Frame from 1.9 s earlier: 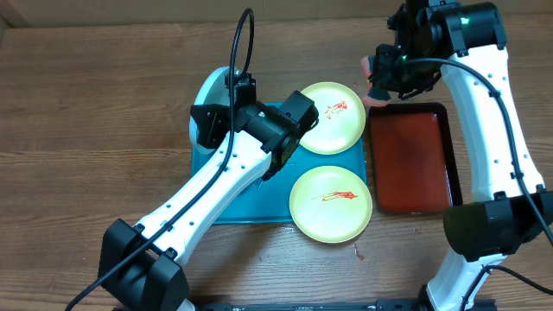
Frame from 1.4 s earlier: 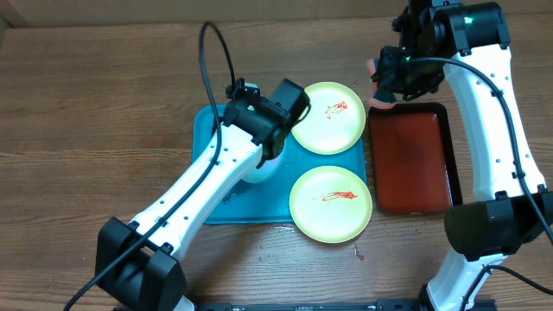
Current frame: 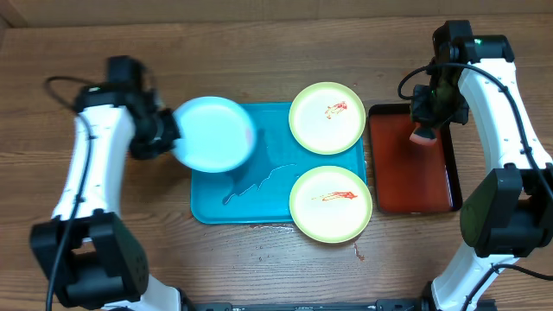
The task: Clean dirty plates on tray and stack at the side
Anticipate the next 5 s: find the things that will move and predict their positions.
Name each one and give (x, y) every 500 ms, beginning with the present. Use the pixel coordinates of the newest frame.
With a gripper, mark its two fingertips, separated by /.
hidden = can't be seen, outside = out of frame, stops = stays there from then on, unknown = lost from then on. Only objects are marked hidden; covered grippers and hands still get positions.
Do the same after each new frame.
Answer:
light blue plate: (213, 134) (129, 155) (137, 166) stops
yellow plate: (327, 117) (327, 117) (327, 117) (327, 117) (327, 117) (327, 117) (327, 117) (318, 120) (280, 134) (270, 143) (264, 146)
pink and green sponge: (423, 132) (423, 132) (423, 132) (422, 131) (421, 131) (421, 131) (420, 130) (411, 123) (362, 102) (299, 122) (274, 139)
robot's left gripper: (172, 146)/(172, 146) (100, 180)/(100, 180) (100, 201)/(116, 181) (125, 164)/(147, 148) (243, 114)/(269, 109) (279, 120)/(293, 117) (285, 125)/(293, 123) (288, 124)/(288, 124) (242, 139)/(242, 139) (231, 147)/(231, 147) (225, 145)/(225, 145)
robot's right gripper: (426, 126)/(426, 126) (425, 125)/(425, 126) (425, 125)/(425, 126) (425, 125)/(425, 125) (425, 124)/(425, 125) (423, 124)/(423, 125) (423, 124)/(423, 124) (422, 121)/(422, 121) (356, 96)/(356, 96) (282, 127)/(282, 126) (278, 142)/(278, 142)

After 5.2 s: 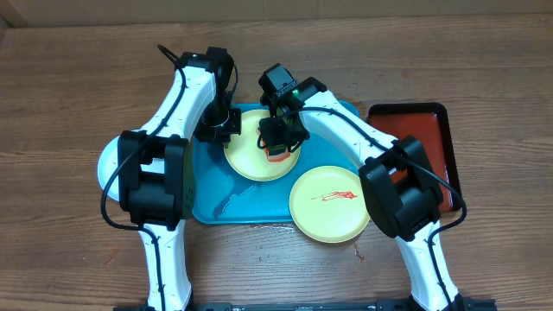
yellow plate: (262, 145) (266, 144) (269, 142) (271, 141) (264, 144) (265, 155) (267, 147) (260, 144) (260, 143) (261, 143) (253, 136)
pink and green sponge: (275, 146) (281, 141) (287, 135) (289, 131) (273, 132) (264, 145) (283, 133) (280, 136) (271, 146) (262, 155) (298, 120)
robot's left gripper: (226, 146)/(226, 146) (228, 146)/(228, 146) (235, 145)/(235, 145) (235, 148)/(235, 148) (228, 149)/(228, 149) (230, 149)/(230, 149) (229, 143)/(229, 143) (225, 136)/(225, 136) stops
robot's right gripper: (275, 145)/(275, 145) (261, 144)/(261, 144) (283, 130)/(283, 130) (293, 123)/(293, 123) (270, 131)/(270, 131) (261, 154)/(261, 154) (288, 130)/(288, 130) (280, 135)/(280, 135) (264, 144)/(264, 144) (258, 158)/(258, 158) (279, 128)/(279, 128)

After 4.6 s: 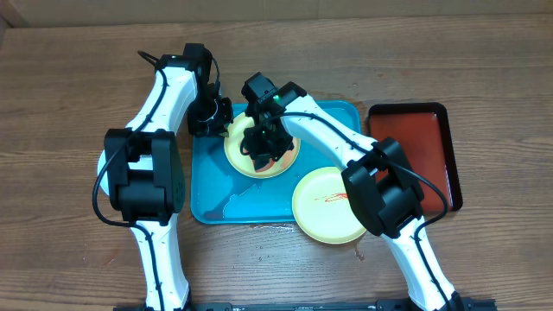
yellow plate: (262, 143) (251, 134) (241, 129) (234, 132) (227, 135) (222, 138) (224, 138) (226, 137) (232, 139) stops
pink and green sponge: (264, 156) (307, 111) (346, 75) (369, 76) (392, 77) (410, 78) stops
robot's left gripper: (226, 135)/(226, 135) (222, 137)/(223, 137) (198, 119)/(198, 119) (207, 115)/(208, 115) (181, 114)/(204, 109) (180, 134)/(194, 129) (184, 138)/(198, 134) (188, 137)/(194, 135) (194, 137)/(196, 137) (207, 137)/(220, 134) (230, 132)/(240, 132)
robot's right gripper: (261, 158)/(262, 158) (288, 114)/(288, 114) (367, 80)/(367, 80) (411, 80)/(411, 80) (412, 81)/(412, 81) stops

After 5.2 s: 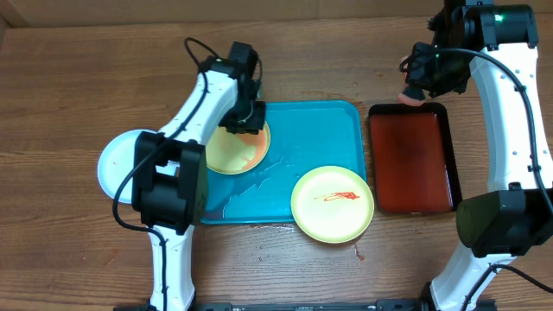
yellow plate: (232, 139) (232, 139) (235, 139) (252, 137) (253, 137) (254, 137) (256, 137) (259, 137) (259, 138) (260, 138) (255, 133)
pink and green sponge: (411, 82) (412, 89) (412, 90) (412, 90) (400, 114) (388, 138) (385, 143) stops
robot's left gripper: (244, 131)/(254, 131) (258, 130)/(269, 132) (270, 134)/(276, 135) (287, 135)/(292, 135) (276, 121)/(286, 120) (196, 132)/(210, 129) (203, 145)/(218, 142) (204, 146)/(220, 144) (209, 137)/(230, 135) (227, 143)/(228, 143) (222, 142)/(222, 142)
robot's right gripper: (414, 85)/(415, 85) (415, 88)/(415, 88) (415, 89)/(415, 89) (415, 88)/(415, 89) (414, 86)/(416, 86) (414, 86)/(416, 87) (412, 86)/(418, 87) (410, 91)/(416, 93) (406, 95)/(416, 98) stops

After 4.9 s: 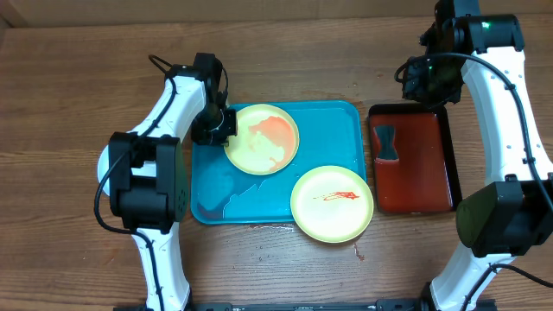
yellow plate: (261, 139) (233, 109) (226, 102) (219, 95) (205, 99) (187, 110) (168, 121) (155, 130) (145, 143) (141, 148) (138, 154)
robot's left gripper: (226, 144)/(226, 144) (195, 108)/(195, 108) (188, 107)/(188, 107) (193, 95)/(194, 95) (196, 101)/(196, 101) (175, 126)/(175, 126) (122, 140)/(122, 140) (108, 145)/(108, 145) (105, 158)/(105, 158) (101, 169)/(101, 169) (100, 172)/(104, 169)
robot's right gripper: (405, 97)/(416, 100) (405, 97)/(416, 100) (405, 97)/(416, 100) (405, 97)/(416, 100) (405, 97)/(416, 100) (404, 102)/(415, 104) (396, 131)/(406, 132) (390, 141)/(397, 142) (389, 143)/(395, 143) (384, 139)/(390, 140) (383, 144)/(390, 144)

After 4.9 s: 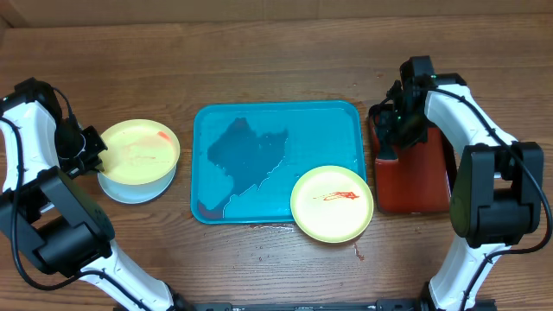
yellow plate: (138, 152) (137, 162) stops
yellow plate: (333, 204) (333, 204) (333, 204) (333, 204) (333, 204) (333, 204) (333, 204) (322, 189) (309, 173) (304, 171) (299, 168)
pink and green sponge: (385, 143) (385, 143) (388, 141) (405, 138) (416, 137) (416, 137) (416, 137) (396, 129) (374, 119) (346, 138) (318, 157)
robot's left gripper: (103, 170)/(103, 170) (93, 178)/(110, 166) (108, 141)/(124, 133) (199, 125)/(214, 122) (268, 149)/(286, 149) (282, 179)/(300, 180) (289, 198)/(303, 199) (291, 197)/(291, 197) (272, 171)/(272, 171) (270, 171)/(270, 171) (262, 168)/(262, 168)
robot's right gripper: (383, 143)/(391, 143) (385, 145)/(387, 145) (387, 144)/(387, 144) (412, 127)/(412, 127) (421, 128)/(421, 129) (421, 129)/(421, 129) (421, 129)/(421, 129) (420, 126)/(420, 126) (374, 117)/(374, 117) (326, 127)/(326, 127) (319, 152)/(319, 152)

